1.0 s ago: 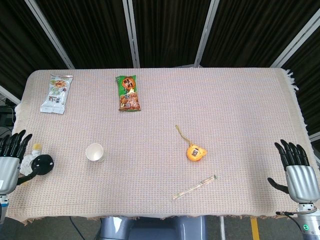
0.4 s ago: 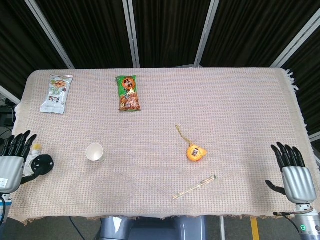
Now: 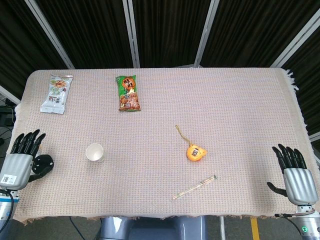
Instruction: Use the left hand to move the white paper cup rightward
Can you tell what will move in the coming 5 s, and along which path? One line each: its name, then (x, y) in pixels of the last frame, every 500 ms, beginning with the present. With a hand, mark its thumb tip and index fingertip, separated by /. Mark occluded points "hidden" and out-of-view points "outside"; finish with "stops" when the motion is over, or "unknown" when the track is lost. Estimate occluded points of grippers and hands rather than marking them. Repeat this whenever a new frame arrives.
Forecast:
white paper cup: (95, 152) (95, 152) (95, 152) (97, 154) (113, 152) (114, 152) (109, 152) (109, 152) (118, 154) (133, 157) (124, 157)
left robot hand: (50, 167)/(45, 134) (73, 165)/(78, 136) (91, 164)/(98, 139) (95, 161)/(98, 143) (113, 159)/(114, 145) (113, 161)/(115, 142) (107, 162)/(110, 137) (111, 163)/(114, 142) (121, 160)/(121, 147) (138, 164)/(137, 150) (127, 165)/(127, 149)

